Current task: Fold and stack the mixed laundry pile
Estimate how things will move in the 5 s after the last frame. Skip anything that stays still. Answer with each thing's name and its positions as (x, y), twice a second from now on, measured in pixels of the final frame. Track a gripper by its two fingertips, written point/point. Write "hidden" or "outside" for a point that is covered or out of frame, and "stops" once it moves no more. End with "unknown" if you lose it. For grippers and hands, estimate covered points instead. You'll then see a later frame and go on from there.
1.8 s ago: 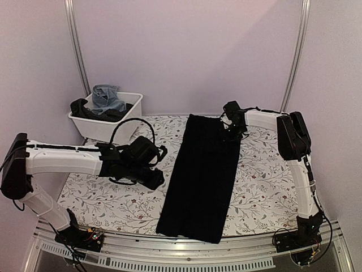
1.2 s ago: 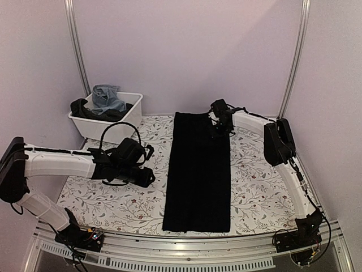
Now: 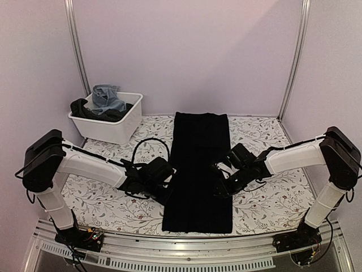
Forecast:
black T-shirt with blue starburst: (200, 172) (201, 173) (201, 173) (201, 173) (201, 173) (201, 173) (201, 173) (201, 172) (201, 169) (202, 156) (201, 149)
left gripper: (171, 198)/(167, 205) (167, 201)/(162, 208) (172, 211)/(166, 219) (173, 220)/(165, 228) (169, 225)/(162, 231) (165, 228)/(160, 234) (164, 230)/(159, 235) (168, 225)/(163, 230) (173, 213)/(170, 216) (172, 172)/(171, 176) (173, 146)/(172, 149)
right gripper: (214, 192)/(218, 197) (224, 196)/(228, 201) (225, 206)/(229, 211) (229, 214)/(232, 218) (234, 217)/(237, 222) (237, 220)/(239, 225) (239, 223)/(240, 228) (237, 217)/(238, 221) (234, 200)/(235, 204) (234, 163)/(235, 167) (232, 145)/(234, 148)

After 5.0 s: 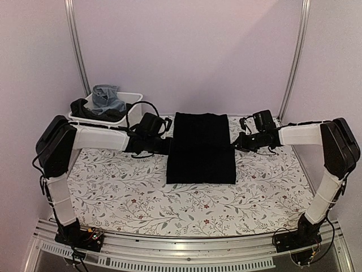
black T-shirt with blue starburst: (201, 149) (201, 146) (201, 144) (201, 144) (201, 144) (201, 144) (201, 144) (201, 149) (200, 162) (201, 173) (201, 173)
left gripper: (173, 146)/(172, 149) (174, 139)/(174, 142) (175, 135)/(174, 138) (173, 145)/(171, 148) (170, 155)/(169, 158) (169, 162)/(167, 166) (170, 165)/(168, 169) (170, 174)/(169, 176) (169, 196)/(168, 199) (166, 209)/(164, 212) (165, 209)/(163, 212)
right gripper: (232, 144)/(234, 148) (230, 137)/(233, 141) (229, 133)/(232, 138) (231, 144)/(233, 149) (232, 155)/(234, 160) (233, 163)/(234, 167) (232, 165)/(233, 169) (233, 173)/(235, 176) (236, 191)/(238, 195) (240, 205)/(242, 208) (240, 205)/(242, 208)

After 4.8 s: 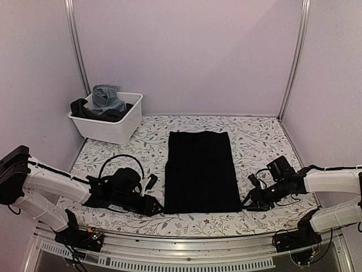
black T-shirt with blue starburst: (201, 173) (201, 173) (201, 172) (201, 166) (201, 157) (200, 150) (200, 145) (200, 142) (200, 143) (200, 144) (199, 149)
left gripper: (164, 209)/(162, 212) (165, 209)/(164, 212) (166, 209)/(165, 211) (166, 185)/(165, 188) (167, 150)/(165, 152) (169, 135)/(168, 137) (170, 129)/(169, 132) (169, 126)/(168, 129) (168, 123)/(167, 126) (173, 127)/(172, 131) (181, 149)/(180, 154)
right gripper: (240, 205)/(242, 209) (240, 205)/(241, 208) (239, 204)/(240, 207) (236, 181)/(238, 184) (232, 147)/(234, 150) (229, 131)/(231, 135) (226, 124)/(229, 128) (224, 121)/(226, 124) (226, 120)/(230, 125) (223, 126)/(228, 132) (215, 146)/(218, 151)

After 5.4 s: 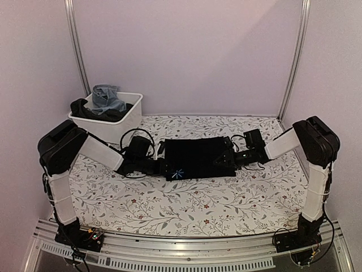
black T-shirt with blue starburst: (199, 159) (201, 173) (201, 173) (201, 173) (201, 173) (201, 171) stops
left gripper: (173, 166)/(171, 172) (170, 165)/(169, 170) (169, 149)/(167, 153) (170, 151)/(168, 154) (171, 149)/(169, 153) (171, 146)/(170, 149) (174, 144)/(172, 147) (179, 149)/(176, 153) (193, 157)/(191, 162) (195, 173)/(193, 177) (187, 164)/(186, 168)
right gripper: (214, 162)/(217, 165) (223, 162)/(227, 166) (228, 147)/(233, 151) (227, 151)/(231, 154) (227, 149)/(230, 153) (229, 145)/(232, 149) (232, 147)/(235, 150) (225, 150)/(229, 154) (212, 153)/(218, 159) (209, 172)/(215, 181) (217, 161)/(221, 171)

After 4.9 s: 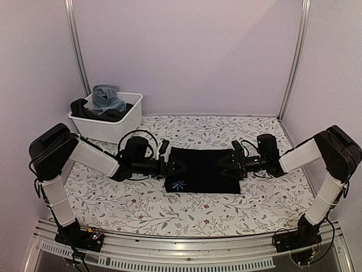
left gripper: (187, 167)/(186, 170) (188, 150)/(186, 154) (194, 149)/(188, 157) (218, 179)/(214, 184) (230, 194)/(225, 199) (233, 196)/(228, 202) (234, 195)/(229, 201) (233, 192)/(229, 198) (231, 190)/(227, 197) (230, 191)/(226, 197) (229, 192)/(224, 198)
right gripper: (217, 163)/(222, 173) (213, 150)/(218, 160) (233, 146)/(240, 154) (238, 162)/(246, 172) (239, 169)/(247, 179) (239, 169)/(247, 179) (238, 171)/(245, 181) (235, 172)/(241, 183) (229, 167)/(235, 178) (225, 160)/(230, 172) (221, 155)/(227, 168)

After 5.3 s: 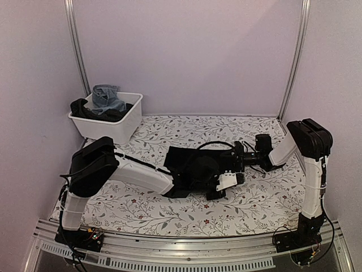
black T-shirt with blue starburst: (200, 170) (198, 170) (213, 165) (246, 148) (268, 130) (234, 143) (218, 152) (210, 157) (202, 163) (194, 168) (186, 173)
left gripper: (228, 190)/(224, 197) (224, 188)/(219, 194) (204, 172)/(195, 182) (189, 158)/(180, 171) (176, 150)/(168, 163) (157, 142)/(151, 155) (162, 149)/(156, 161) (173, 158)/(166, 169) (184, 167)/(176, 178) (195, 177)/(186, 187) (207, 186)/(196, 195)
right gripper: (220, 155)/(226, 167) (218, 157)/(224, 167) (233, 152)/(238, 157) (261, 131)/(264, 134) (267, 108)/(269, 112) (218, 132)/(222, 135) (210, 145)/(214, 148) (215, 152)/(219, 155) (219, 159)/(224, 163) (224, 166)/(229, 170) (228, 173)/(234, 177)

